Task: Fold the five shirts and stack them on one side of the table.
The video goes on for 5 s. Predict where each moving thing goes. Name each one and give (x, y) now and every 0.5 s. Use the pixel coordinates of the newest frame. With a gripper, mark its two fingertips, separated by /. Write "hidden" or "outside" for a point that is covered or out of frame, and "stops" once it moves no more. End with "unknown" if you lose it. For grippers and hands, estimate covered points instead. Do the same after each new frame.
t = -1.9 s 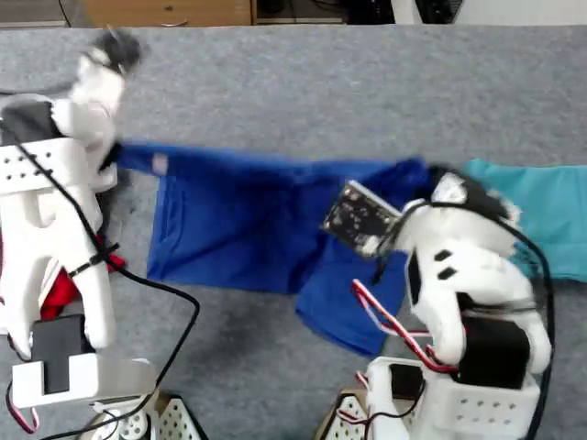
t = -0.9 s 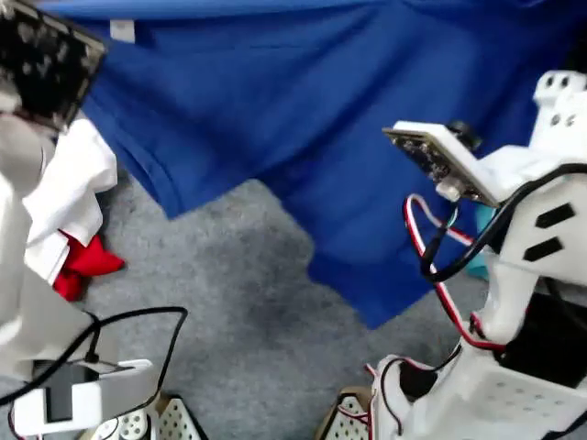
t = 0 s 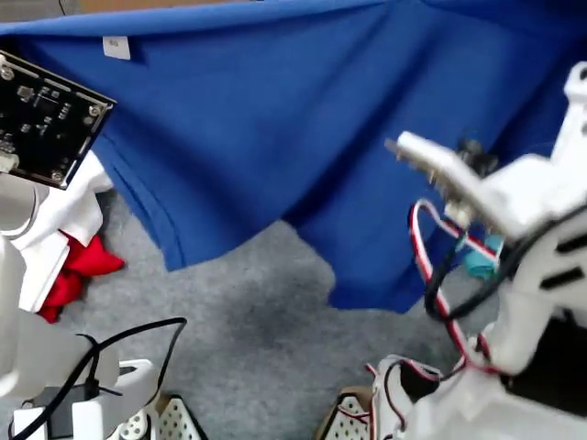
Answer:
royal blue shirt: (316, 119) (319, 167) (284, 236) (277, 252) (276, 257) stops
left gripper: (0, 29)/(6, 31) (0, 87)/(11, 90) (89, 220)/(95, 226) (106, 248)/(114, 253) (112, 252)/(127, 263) (124, 253)/(146, 276) (142, 267)/(160, 292) (163, 279)/(175, 296) (170, 273)/(178, 283) (165, 259)/(173, 267) (158, 255)/(172, 271)
right gripper: outside outside (393, 106)/(400, 101) (378, 123)/(386, 117) (370, 137)/(377, 132) (375, 141)/(382, 135) (369, 147)/(376, 141) (369, 147)/(376, 141) (372, 147)/(379, 141) stops

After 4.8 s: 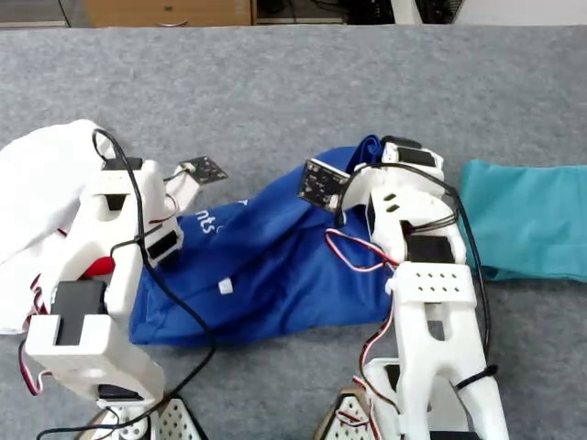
royal blue shirt: (276, 258) (276, 258) (276, 258) (276, 257) (276, 255) (276, 253) (276, 253) (276, 253) (277, 251) (279, 247) (286, 233)
left gripper: (160, 254)/(171, 266) (155, 258)/(174, 279) (163, 277)/(180, 303) (169, 280)/(184, 305) (170, 274)/(181, 291) (170, 270)/(177, 279) (167, 267)/(178, 282) (169, 268)/(177, 278) (164, 258)/(169, 263) (153, 239)/(158, 245) outside
right gripper: (375, 147)/(382, 141) (375, 147)/(382, 141) (375, 147)/(382, 141) (375, 147)/(382, 141) (375, 147)/(382, 141) (375, 147)/(382, 141) (375, 147)/(382, 141) (375, 147)/(382, 141) (380, 138)/(387, 133) (391, 125)/(398, 119) outside

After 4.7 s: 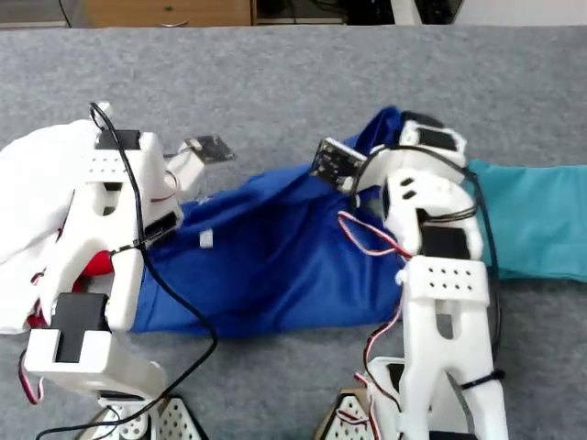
royal blue shirt: (280, 245) (290, 225) (299, 205) (306, 194) (302, 215) (296, 228) (288, 208) (284, 177) (292, 154) (304, 143) (302, 134)
left gripper: (148, 232)/(153, 237) outside outside outside outside (45, 153)/(52, 157) (78, 111)/(86, 115) (103, 62)/(110, 66) (134, 24)/(141, 29) (163, 6)/(170, 10) (158, 0)/(166, 3)
right gripper: (395, 119)/(403, 114) outside outside outside outside (478, 95)/(489, 89) (444, 40)/(454, 35) outside outside outside outside

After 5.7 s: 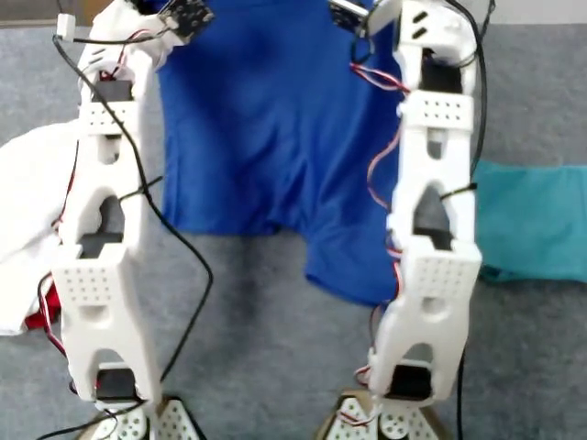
royal blue shirt: (289, 118) (298, 57) (303, 82) (291, 176) (279, 208) (271, 151) (270, 139) (277, 166) (283, 180) (283, 165) (270, 102)
left gripper: (137, 0)/(144, 2) outside outside (90, 82)/(97, 87) (116, 93)/(123, 97) (114, 34)/(121, 38) (117, 32)/(123, 36) (135, 100)/(141, 104) (135, 119)/(141, 122) (120, 93)/(126, 96) outside
right gripper: outside outside outside (486, 5)/(495, 1) (422, 35)/(429, 30) outside outside (397, 35)/(404, 32) (405, 92)/(413, 89) (428, 77)/(436, 74) (459, 18)/(467, 15)

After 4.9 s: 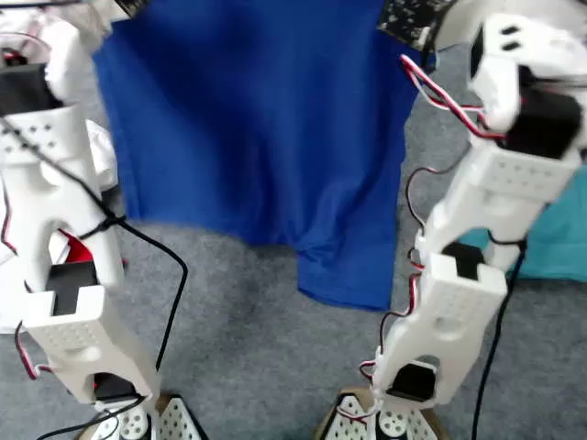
royal blue shirt: (264, 115) (295, 46) (293, 96) (279, 123) (264, 150) (261, 149) (422, 182) (571, 231) (454, 160) (289, 142) (307, 190)
left gripper: outside outside outside outside outside (86, 53)/(93, 58) (39, 75)/(48, 78) (3, 111)/(12, 112) outside outside (64, 188)/(95, 200)
right gripper: (459, 18)/(467, 15) outside outside outside outside (418, 18)/(426, 15) outside outside outside outside (461, 152)/(468, 155)

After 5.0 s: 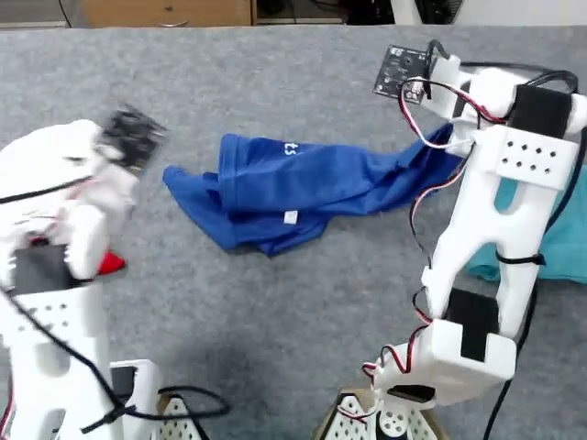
royal blue shirt: (307, 190) (307, 190) (308, 190) (308, 190) (309, 190) (311, 190) (313, 191) (314, 185) (311, 150) (307, 115) (323, 210)
left gripper: (64, 188)/(95, 200) (150, 199)/(175, 218) (205, 204)/(226, 228) (214, 199)/(233, 224) (222, 194)/(240, 221) (219, 186)/(233, 205) (216, 179)/(226, 189) (196, 160)/(202, 164) (105, 98)/(114, 102) (14, 36)/(25, 39) (29, 130)/(40, 135)
right gripper: (461, 152)/(468, 155) (461, 155)/(467, 158) (461, 158)/(467, 161) (462, 160)/(468, 163) (463, 163)/(470, 166) (464, 162)/(470, 165) (464, 161)/(471, 164) (465, 160)/(471, 163) outside outside (578, 55)/(585, 49)

